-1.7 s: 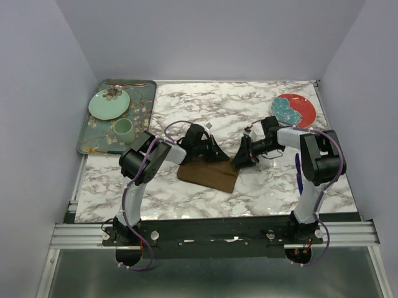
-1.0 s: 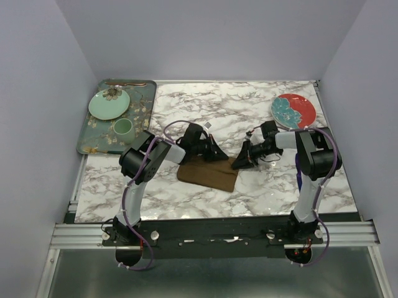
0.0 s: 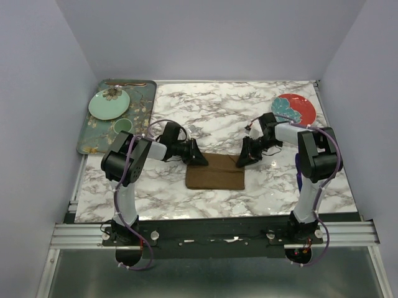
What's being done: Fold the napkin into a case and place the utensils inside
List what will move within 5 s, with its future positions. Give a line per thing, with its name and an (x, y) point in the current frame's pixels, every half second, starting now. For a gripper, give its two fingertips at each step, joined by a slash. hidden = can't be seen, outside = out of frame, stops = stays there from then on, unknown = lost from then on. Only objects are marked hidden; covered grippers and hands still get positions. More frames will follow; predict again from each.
robot's left gripper: (207, 163)/(207, 162) (203, 169)/(204, 168) (205, 166)/(208, 174) (204, 185)/(203, 193) (206, 189)/(206, 189) (211, 195)/(211, 195) (212, 180)/(212, 180) (212, 167)/(212, 167) (210, 164)/(210, 164) stops
robot's right gripper: (237, 165)/(239, 166) (238, 167)/(239, 168) (237, 168)/(239, 169) (237, 168)/(239, 169) (237, 169)/(239, 169) (237, 172)/(239, 173) (237, 172)/(239, 172) (237, 172)/(239, 172) (237, 171)/(240, 171) (238, 158)/(243, 157) (235, 157)/(237, 156)

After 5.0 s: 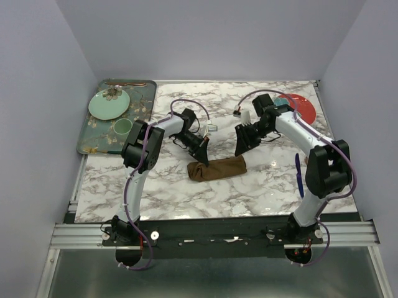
robot's left gripper: (208, 165)/(208, 165) (208, 164)/(208, 164) (199, 148)/(202, 150) (191, 155)/(198, 160) (191, 164)/(193, 165) (183, 161)/(187, 163) (210, 148)/(212, 150) (212, 166)/(213, 165) (211, 166)/(212, 166) (210, 167)/(211, 166) (208, 174)/(208, 174)
robot's right gripper: (235, 155)/(238, 154) (230, 164)/(232, 163) (231, 165)/(233, 164) (230, 165)/(233, 165) (230, 165)/(233, 165) (231, 165)/(233, 164) (231, 165)/(233, 165) (230, 165)/(232, 165) (220, 159)/(223, 159) (223, 172)/(225, 175) (225, 181)/(228, 182)

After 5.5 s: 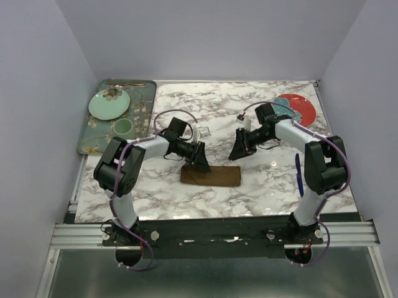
robot's left gripper: (208, 169)/(211, 170) (229, 158)/(231, 168) (231, 167)/(231, 176) (232, 173)/(232, 174) (230, 175)/(230, 175) (228, 178)/(228, 178) (228, 176)/(228, 176) (227, 170)/(227, 170) (226, 172)/(226, 172) stops
robot's right gripper: (229, 159)/(232, 159) (239, 160)/(242, 161) (239, 163)/(242, 164) (239, 164)/(242, 166) (237, 168)/(238, 168) (236, 173)/(236, 173) (234, 164)/(236, 165) (232, 166)/(234, 167) (230, 165)/(231, 166) (229, 166)/(231, 167) (231, 172)/(232, 173)

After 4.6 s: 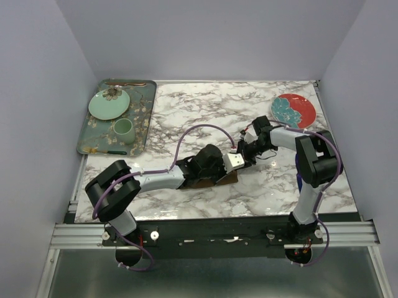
robot's right gripper: (230, 169)/(231, 170) (232, 172)/(233, 173) (232, 170)/(233, 171) (231, 168)/(234, 167) (229, 166)/(231, 163) (227, 167)/(230, 164) (228, 167)/(230, 163) (229, 165)/(232, 161) (231, 170)/(233, 167) stops

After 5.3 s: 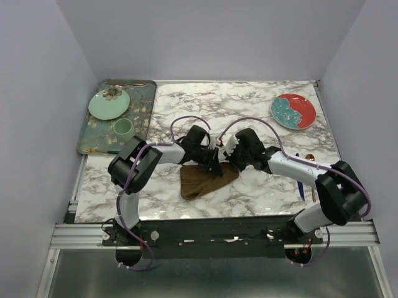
brown cloth napkin: (206, 179) (208, 177) (209, 176) (209, 175) (208, 175) (209, 174) (210, 173) (209, 172) (209, 171) stops
robot's left gripper: (222, 174)/(222, 174) (226, 169)/(226, 169) (225, 170)/(225, 170) (224, 169)/(224, 169) (224, 168)/(224, 168) (230, 166)/(230, 166) (226, 164)/(226, 164) (217, 159)/(220, 159) (202, 167)/(208, 167) (207, 170)/(210, 171) (212, 162)/(212, 162)

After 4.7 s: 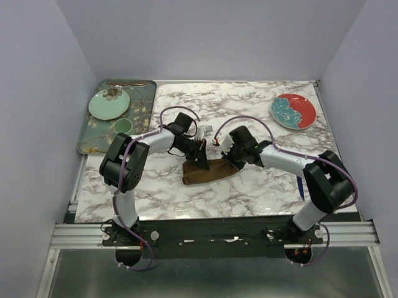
brown cloth napkin: (209, 171) (211, 167) (211, 167) (211, 167) (211, 168) (211, 168) (211, 169) (210, 181) (210, 179) stops
robot's left gripper: (209, 168)/(209, 168) (212, 162)/(212, 162) (210, 164)/(210, 164) (210, 164)/(210, 164) (210, 163)/(210, 163) (205, 159)/(210, 158) (205, 167)/(205, 167) (202, 179)/(202, 179) (203, 176)/(203, 176) stops
robot's right gripper: (231, 165)/(231, 165) (230, 160)/(230, 160) (228, 160)/(232, 154) (221, 163)/(223, 159) (224, 162)/(224, 161) (224, 161)/(224, 161) (224, 163)/(224, 162) (222, 176)/(222, 175) (218, 160)/(220, 158) (215, 164)/(217, 163) (215, 166)/(216, 166)

